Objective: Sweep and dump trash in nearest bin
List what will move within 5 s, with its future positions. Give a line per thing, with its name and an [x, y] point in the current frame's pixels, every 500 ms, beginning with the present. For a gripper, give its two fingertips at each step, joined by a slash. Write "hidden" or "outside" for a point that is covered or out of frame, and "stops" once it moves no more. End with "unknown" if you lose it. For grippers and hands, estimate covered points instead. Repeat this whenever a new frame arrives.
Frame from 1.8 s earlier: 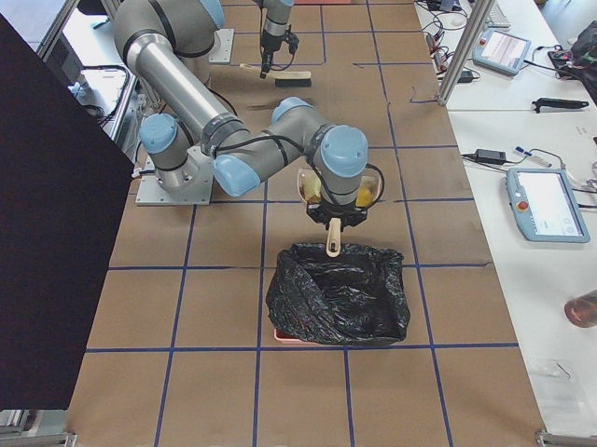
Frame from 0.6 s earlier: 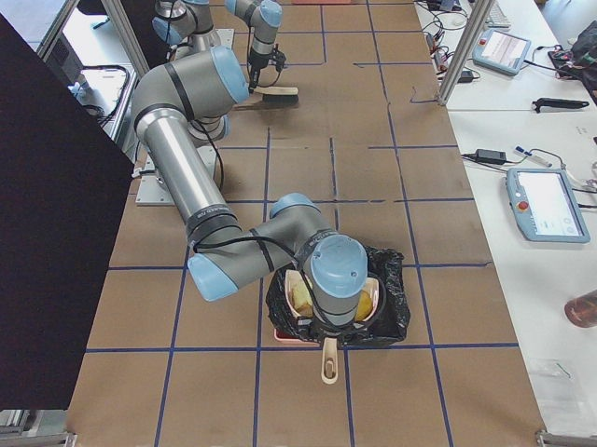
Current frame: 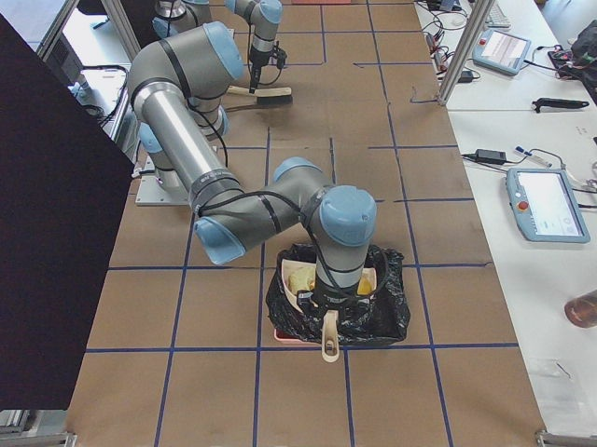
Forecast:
beige dustpan: [329, 300] [330, 301] [332, 303] [334, 305] [337, 307] [339, 307] [342, 306] [347, 302] [352, 297] [358, 289] [358, 261]
pale yellow sponge piece: [299, 280] [301, 284] [302, 289] [304, 293] [307, 296] hidden hidden hidden [312, 274] stops
robot's left gripper: [252, 83]/[251, 91] [276, 58]/[275, 68] [310, 13]/[308, 23] outside outside outside outside stops
robot's right gripper: [322, 329]/[336, 330] [323, 332]/[338, 334] [326, 326]/[342, 328] [328, 322]/[344, 323] [327, 320]/[343, 321] [324, 313]/[340, 314] [327, 308]/[344, 309] [331, 295]/[347, 296] [334, 293]/[351, 293] [344, 288]/[360, 288] [344, 262]/[359, 261]

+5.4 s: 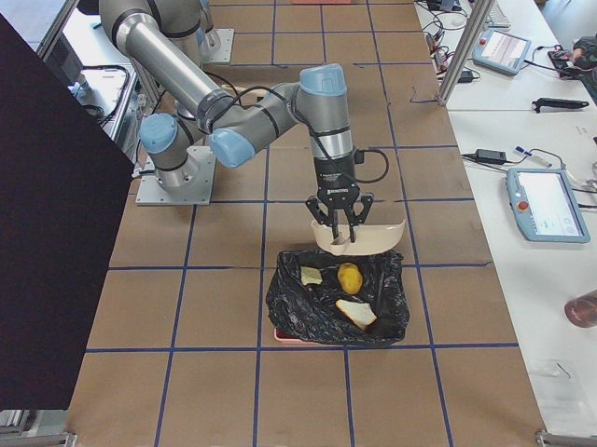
beige dustpan: [358, 237] [361, 197] [364, 157] [366, 126] [366, 106] [365, 96] [363, 92] [363, 92] [363, 94] stops
robot's right gripper: [335, 236]/[349, 237] [323, 201]/[335, 204] [324, 163]/[333, 168] [332, 122]/[337, 129] [334, 98]/[337, 105] [333, 85]/[335, 91] [335, 84]/[337, 89] [336, 89]/[338, 94] stops

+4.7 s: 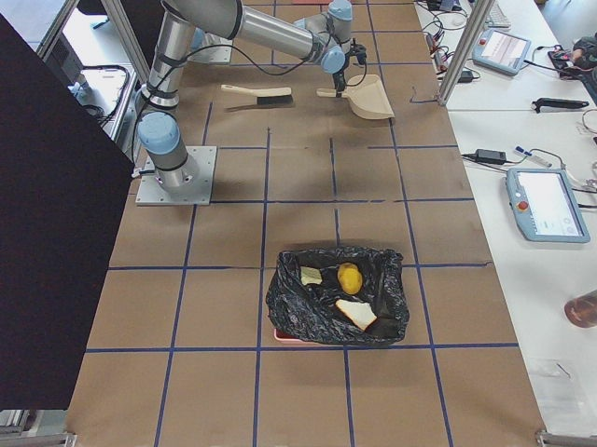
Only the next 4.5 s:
robot's right gripper: [337, 92]/[338, 97] [338, 90]/[339, 96] [342, 79]/[345, 87] [350, 72]/[357, 86] [349, 76]/[357, 92] [328, 65]/[335, 83] [305, 64]/[310, 82] [307, 67]/[313, 86] stops

